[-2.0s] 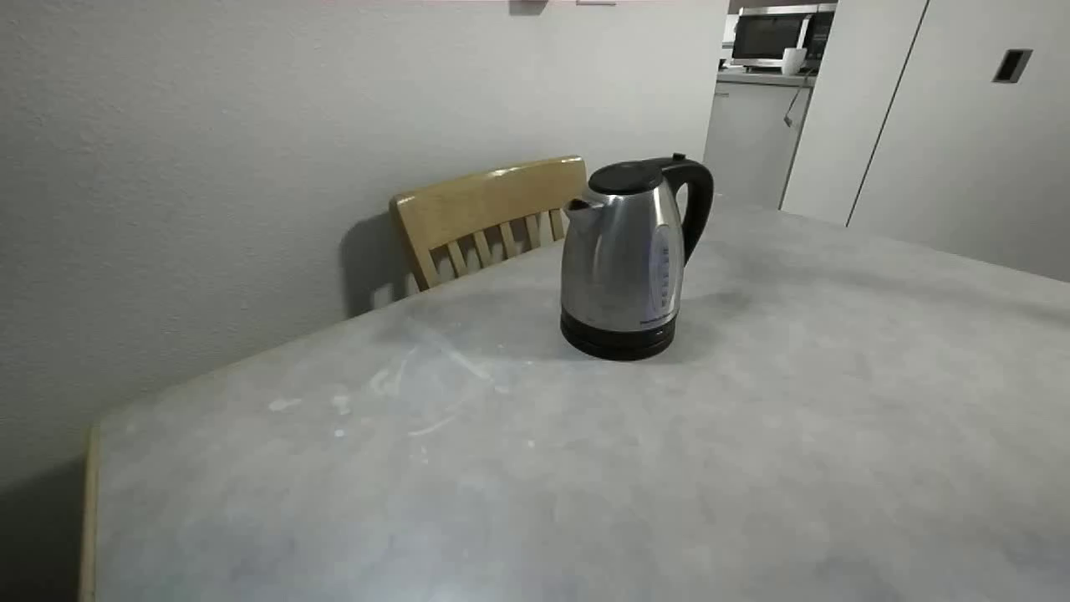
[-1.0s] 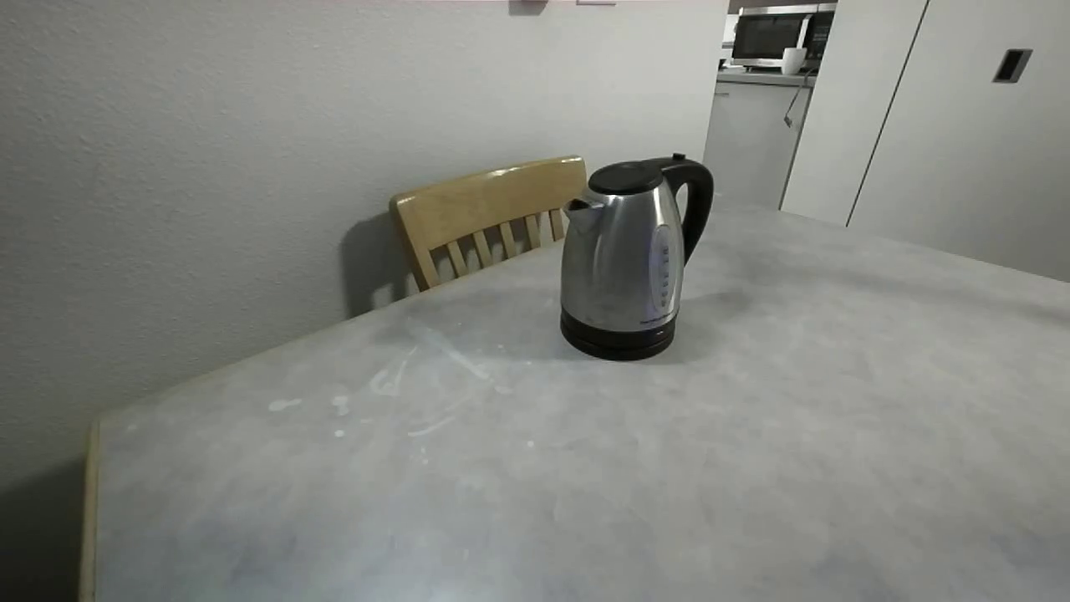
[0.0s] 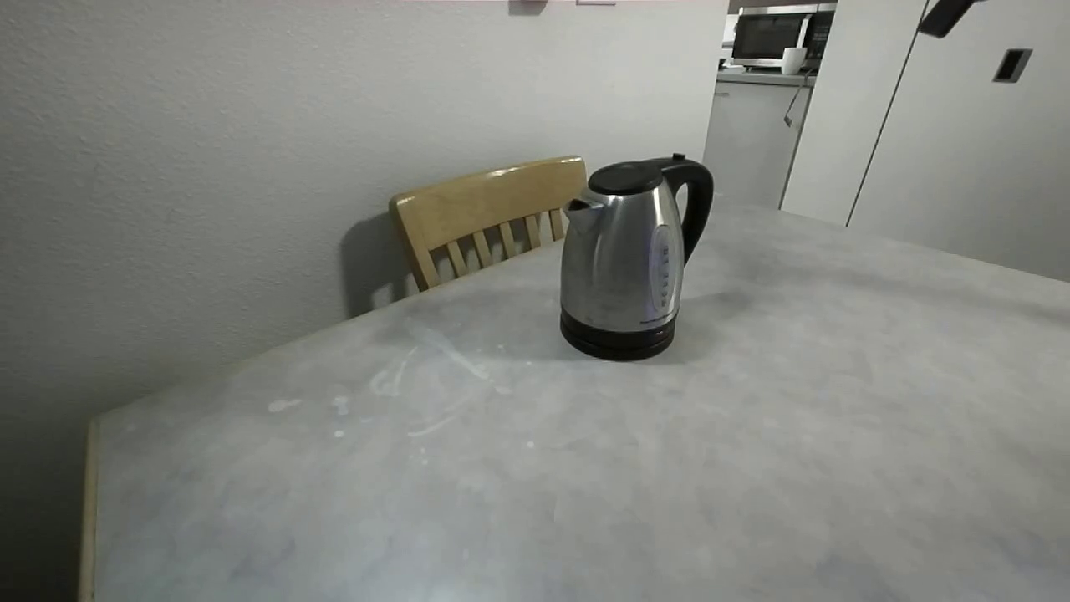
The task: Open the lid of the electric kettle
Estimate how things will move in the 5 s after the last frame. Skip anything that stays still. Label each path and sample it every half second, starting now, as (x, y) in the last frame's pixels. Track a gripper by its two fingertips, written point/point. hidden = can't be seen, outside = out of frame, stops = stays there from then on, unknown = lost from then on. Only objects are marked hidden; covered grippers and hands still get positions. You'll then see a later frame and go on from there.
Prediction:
gripper: (924, 28)/outside (919, 29)/outside (1052, 22)/(947, 10) (975, 11)/(880, 20) (842, 65)/(773, 66) (801, 82)/(737, 72) (798, 83)/(734, 86) (760, 80)/(715, 90) (721, 105)/(708, 108) (698, 127)/(698, 128) (695, 130)/(694, 130)

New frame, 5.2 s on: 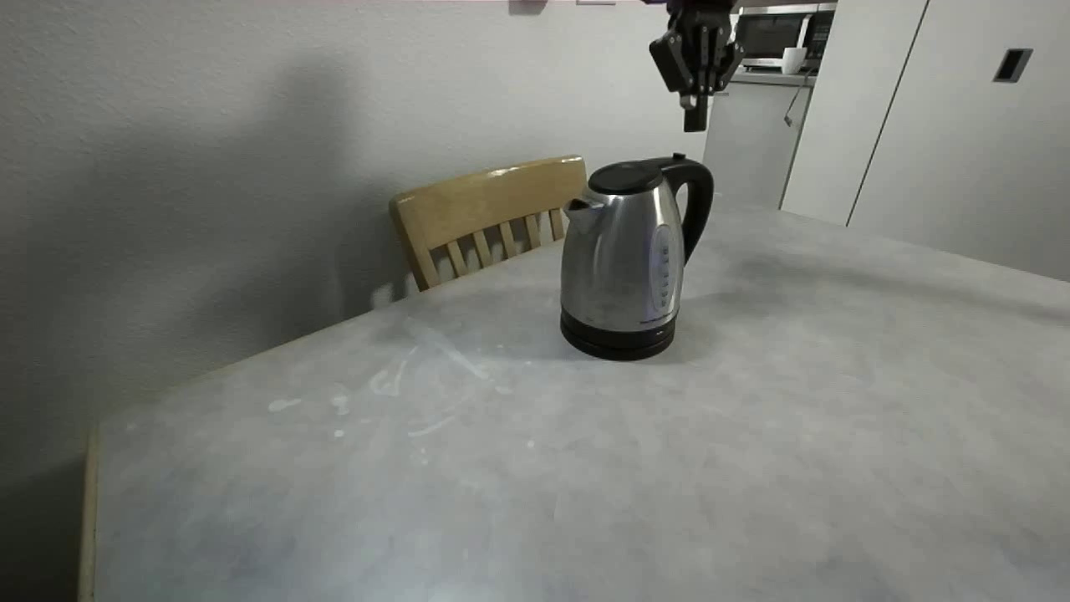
black kettle lid: (625, 176) (625, 176) (625, 176) (625, 176) (625, 176) (637, 151) (643, 141) stops
gripper: (695, 133)/(694, 133) (699, 174)/(698, 174) (700, 197)/(699, 197) (687, 156)/(687, 156) (682, 108)/(681, 108) (684, 156)/(683, 156) (686, 158)/(686, 158) (682, 132)/(682, 132) (694, 76)/(694, 76) (718, 56)/(711, 59) (744, 21)/(716, 40)

